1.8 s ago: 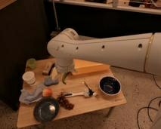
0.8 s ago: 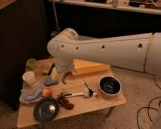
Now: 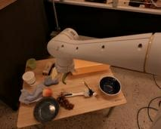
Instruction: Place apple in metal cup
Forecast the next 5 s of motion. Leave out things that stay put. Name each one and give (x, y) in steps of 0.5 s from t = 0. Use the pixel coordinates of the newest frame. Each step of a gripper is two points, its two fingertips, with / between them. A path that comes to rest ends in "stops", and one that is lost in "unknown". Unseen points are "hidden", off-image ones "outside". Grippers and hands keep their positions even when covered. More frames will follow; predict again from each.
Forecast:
robot's right gripper: (54, 79)/(74, 71) (64, 78)/(84, 73) (68, 78)/(87, 75) (66, 79)/(83, 74) (60, 78)/(75, 74) (57, 79)/(71, 75) (51, 82)/(65, 78) (45, 86)/(59, 81) (42, 89)/(55, 84) (40, 92)/(54, 86) (39, 94)/(52, 88)

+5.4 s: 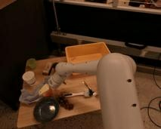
red-yellow apple: (47, 93) (47, 93) (47, 93) (48, 92) (51, 86) (56, 74) (60, 60) (59, 57) (59, 57) (58, 58) (57, 60)
robot's right gripper: (39, 94)/(52, 88) (40, 94)/(50, 90) (41, 94)/(51, 90) (41, 92)/(51, 89) (44, 86)/(54, 82) (51, 73)/(61, 69) (54, 60)/(64, 57) (54, 56)/(64, 54) (52, 56)/(62, 54) (51, 57)/(61, 55) (50, 59)/(60, 57)

